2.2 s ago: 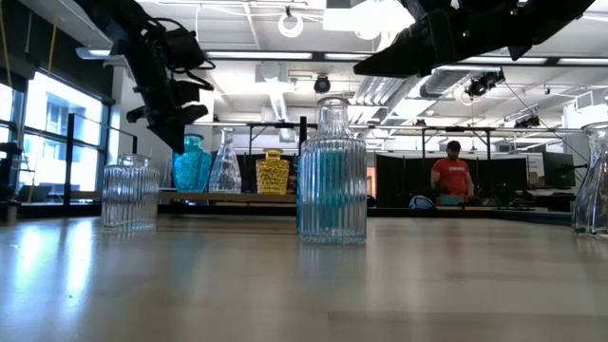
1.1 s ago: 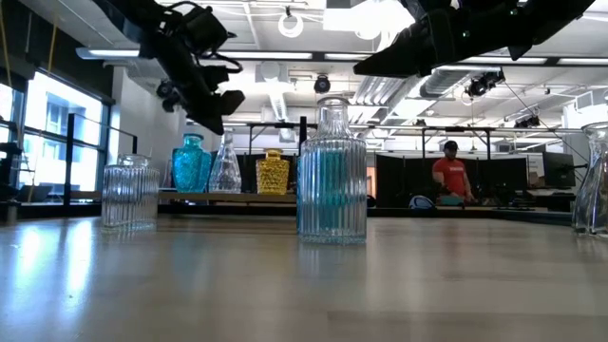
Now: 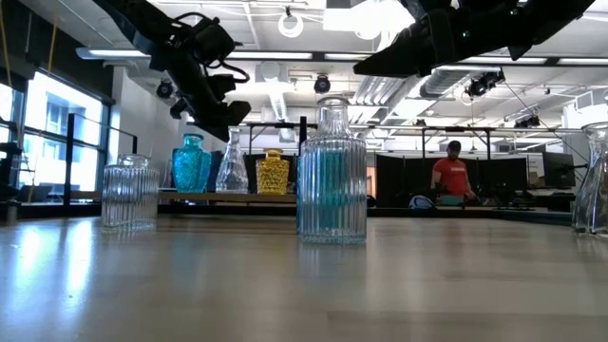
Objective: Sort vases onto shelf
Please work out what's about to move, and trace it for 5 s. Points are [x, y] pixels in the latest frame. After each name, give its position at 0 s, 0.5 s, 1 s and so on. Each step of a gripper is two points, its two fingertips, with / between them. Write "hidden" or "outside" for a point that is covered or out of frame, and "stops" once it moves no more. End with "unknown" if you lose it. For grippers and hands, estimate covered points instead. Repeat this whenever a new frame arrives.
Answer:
robot's left gripper: [227, 139]/[227, 139] [229, 140]/[229, 140] [217, 128]/[217, 128] [166, 155]/[166, 155] [173, 160]/[173, 160] [178, 158]/[178, 158] [207, 124]/[207, 124] [259, 61]/[259, 61] [265, 29]/[265, 29] [264, 29]/[264, 29] [263, 34]/[263, 34]
robot's right gripper: [353, 70]/[353, 70] [353, 70]/[353, 70] [353, 70]/[353, 70] [353, 71]/[353, 71] [353, 70]/[353, 70] [353, 70]/[353, 71] [352, 68]/[352, 68] [404, 39]/[404, 39] outside outside outside

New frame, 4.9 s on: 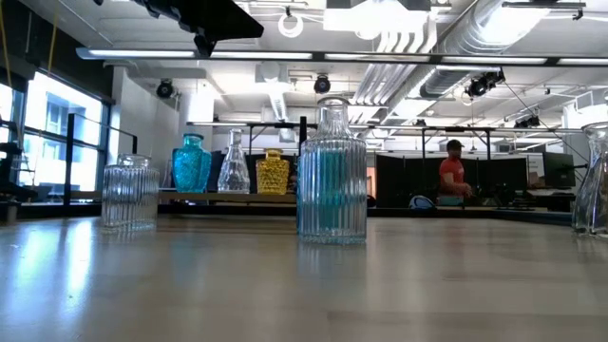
smooth clear carafe vase: hidden hidden hidden hidden hidden [594, 74] [523, 48] [425, 14] [401, 11] [375, 9] [359, 8]
robot's left gripper: [263, 34]/[263, 34] [270, 45]/[270, 45] [295, 37]/[295, 36] [297, 35]/[295, 30] [290, 37]/[287, 31] [288, 41]/[284, 36] outside outside outside outside outside

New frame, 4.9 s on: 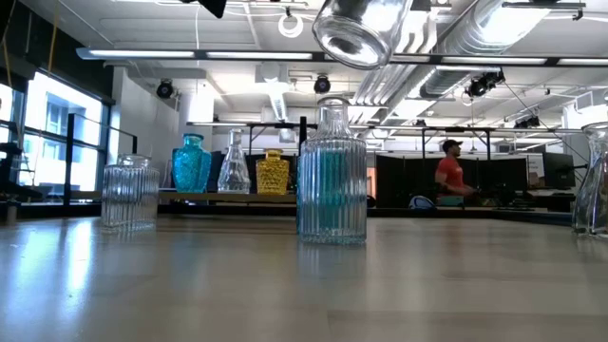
smooth clear carafe vase: [366, 9] [334, 7] [303, 5] [260, 8] [188, 39] [157, 91] [153, 133] [148, 141] [143, 150] [143, 154] [146, 157]
robot's left gripper: outside outside outside outside [201, 21]/[211, 18] [168, 83]/[182, 86] [159, 123]/[173, 123] [150, 131]/[164, 132] [150, 135]/[164, 135] [153, 136]/[167, 137] [156, 142]/[170, 144]

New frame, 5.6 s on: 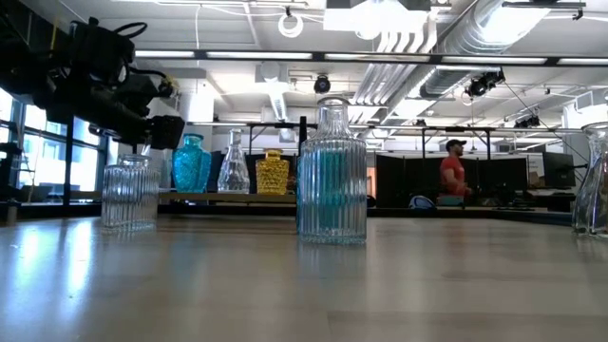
robot's left gripper: [159, 140]/[177, 143] [155, 129]/[174, 134] [151, 110]/[170, 116] [162, 76]/[181, 83] [191, 87]/[194, 88] [150, 135]/[150, 135] [133, 152]/[133, 152] [136, 151]/[136, 151] [153, 152]/[153, 152] [147, 148]/[147, 148] [150, 146]/[150, 146]

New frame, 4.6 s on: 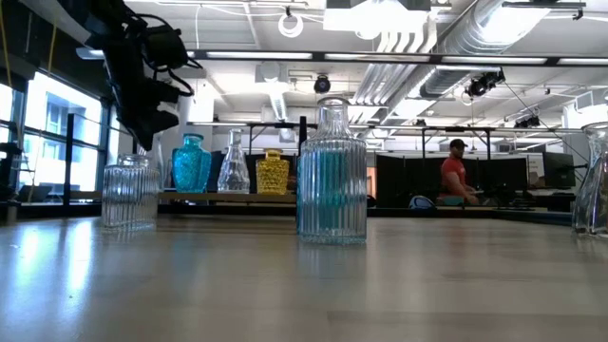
robot's left gripper: [148, 148]/[148, 148] [151, 145]/[151, 145] [154, 143]/[154, 143] [156, 141]/[156, 141] [157, 133]/[157, 133] [184, 96]/[184, 96] [225, 57]/[225, 57] [221, 54]/[221, 54] [218, 50]/[218, 48] stops
robot's right gripper: outside outside outside outside outside outside [398, 17]/[398, 18] [363, 55]/[358, 79] [325, 99]/[331, 119] [318, 115]/[323, 132] [318, 114]/[323, 131]

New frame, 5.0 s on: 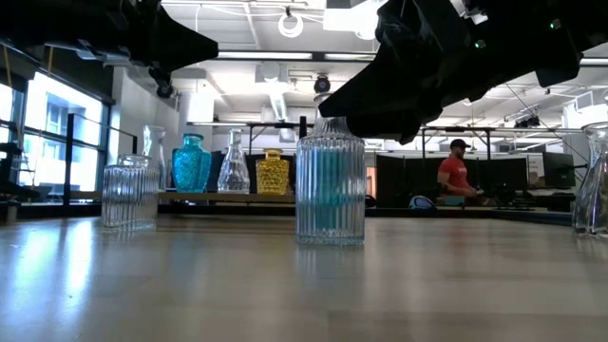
tall clear ribbed bottle vase: [331, 176] [331, 176] [330, 176] [330, 176] [326, 168] [321, 154] [315, 141] [283, 93] [265, 66] [255, 49] [268, 43]
robot's left gripper: [219, 51]/[218, 47] [219, 51]/[218, 47] [219, 51]/[218, 47] [219, 51]/[218, 47] [219, 51]/[218, 47] [218, 50]/[218, 47] [218, 58]/[215, 50] [263, 47]/[253, 19] [263, 30]/outside [270, 18]/outside [286, 16]/outside
robot's right gripper: [318, 114]/[323, 131] [318, 114]/[323, 131] [314, 96]/[316, 116] [314, 97]/[316, 117] [314, 102]/[316, 117] [315, 104]/[315, 114] [306, 72]/[305, 84] [259, 13]/[261, 28] [252, 1]/[256, 16] outside outside

